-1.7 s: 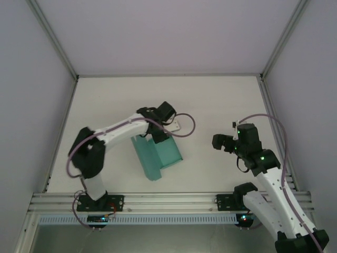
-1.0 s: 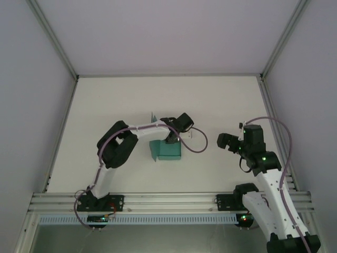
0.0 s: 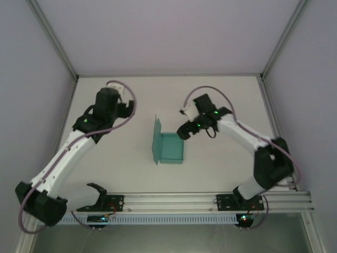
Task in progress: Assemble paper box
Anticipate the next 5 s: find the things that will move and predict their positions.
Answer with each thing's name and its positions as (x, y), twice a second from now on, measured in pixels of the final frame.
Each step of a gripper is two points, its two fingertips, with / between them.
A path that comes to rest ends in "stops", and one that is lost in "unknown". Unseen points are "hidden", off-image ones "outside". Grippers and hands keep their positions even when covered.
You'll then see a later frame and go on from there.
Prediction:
teal paper box: (168, 145) (171, 141) (174, 137) (175, 134) (175, 134) (176, 133) (177, 131) (177, 122) (178, 120) (178, 124) (177, 128)
robot's left gripper: (109, 97)/(131, 101) (102, 131)/(122, 128) (105, 130)/(124, 126) (127, 122)/(144, 125) (151, 109)/(161, 120) (159, 118)/(163, 124) (161, 117)/(161, 117) (165, 108)/(166, 108) (168, 107)/(168, 107) (167, 120)/(168, 120) (154, 122)/(172, 122)
robot's right gripper: (180, 131)/(192, 120) (173, 134)/(175, 130) (189, 141)/(192, 141) (185, 141)/(197, 140) (182, 121)/(195, 110) (189, 122)/(193, 116) (192, 119)/(192, 118) (192, 111)/(193, 111) (191, 110)/(192, 110) (192, 118)/(193, 118) (190, 125)/(192, 125)

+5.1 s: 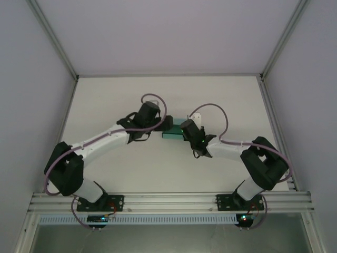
teal paper box: (176, 129) (175, 129) (178, 128) (177, 129) (175, 130) (174, 129) (187, 122) (204, 124) (201, 125) (200, 125) (195, 128)
robot's left gripper: (152, 120)/(170, 119) (156, 123)/(169, 119) (166, 126)/(172, 124) (165, 128)/(168, 127) (162, 130)/(163, 129) (162, 130)/(163, 128) (157, 112)/(168, 110) (183, 121)/(192, 141) (184, 118)/(191, 136) (187, 123)/(190, 131) (179, 131)/(181, 139)
robot's right gripper: (190, 126)/(192, 126) (186, 132)/(189, 132) (184, 141)/(202, 136) (199, 129)/(215, 130) (184, 121)/(197, 126) (175, 120)/(180, 124) (190, 113)/(194, 117) (209, 116)/(212, 123) (206, 119)/(209, 125) (204, 118)/(208, 126) (216, 107)/(227, 119)

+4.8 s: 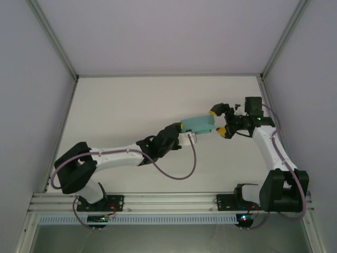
teal paper box: (198, 125) (191, 132) (185, 138) (178, 144) stops
robot's left gripper: (183, 125)/(186, 133) (165, 135)/(168, 143) (166, 143)/(168, 150) (167, 144)/(169, 150) (167, 143)/(169, 150) (168, 141)/(170, 149) (166, 130)/(172, 147) (154, 128)/(161, 135) (159, 133)/(161, 135) (161, 136)/(162, 136) (162, 138)/(162, 138)
robot's right gripper: (210, 111)/(217, 127) (211, 112)/(227, 113) (194, 130)/(205, 120) (192, 132)/(194, 129) (192, 131)/(192, 131) (193, 132)/(193, 132) (194, 133)/(194, 133) (192, 133)/(192, 133) (191, 133)/(191, 133) (192, 136)/(192, 136) (193, 137)/(193, 137)

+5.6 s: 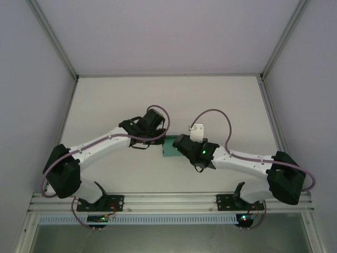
teal paper box: (178, 145) (180, 147) (182, 149) (182, 150) (182, 151) stops
robot's left gripper: (163, 138)/(163, 138) (165, 141)/(165, 141) (167, 142)/(167, 142) (167, 145)/(167, 145) (155, 147)/(170, 151) (157, 145)/(171, 145) (167, 148)/(169, 148) (168, 148)/(169, 148) (165, 145)/(173, 145) (148, 133)/(165, 135) (120, 134)/(140, 133)
robot's right gripper: (193, 138)/(193, 138) (194, 141)/(197, 141) (189, 139)/(205, 138) (196, 139)/(206, 141) (195, 139)/(203, 141) (195, 139)/(202, 141) (193, 137)/(197, 138) (196, 138)/(196, 138) (193, 144)/(200, 142) (183, 142)/(198, 132) (182, 158)/(187, 142)

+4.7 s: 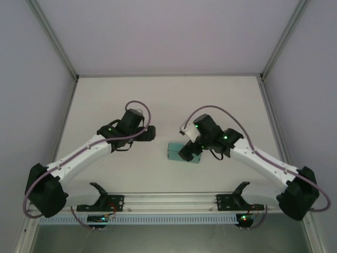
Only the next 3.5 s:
teal paper box: (184, 153) (184, 152) (184, 141) stops
robot's left gripper: (133, 130)/(152, 130) (118, 136)/(137, 134) (116, 137)/(135, 135) (114, 137)/(134, 135) (102, 128)/(122, 123) (92, 127)/(111, 123) (88, 125)/(107, 121) (90, 121)/(109, 118)
robot's right gripper: (180, 151)/(191, 136) (183, 154)/(185, 144) (180, 141)/(181, 131) (182, 151)/(182, 132) (196, 131)/(211, 115) (224, 127)/(242, 127) (221, 123)/(239, 123) (222, 119)/(240, 119)

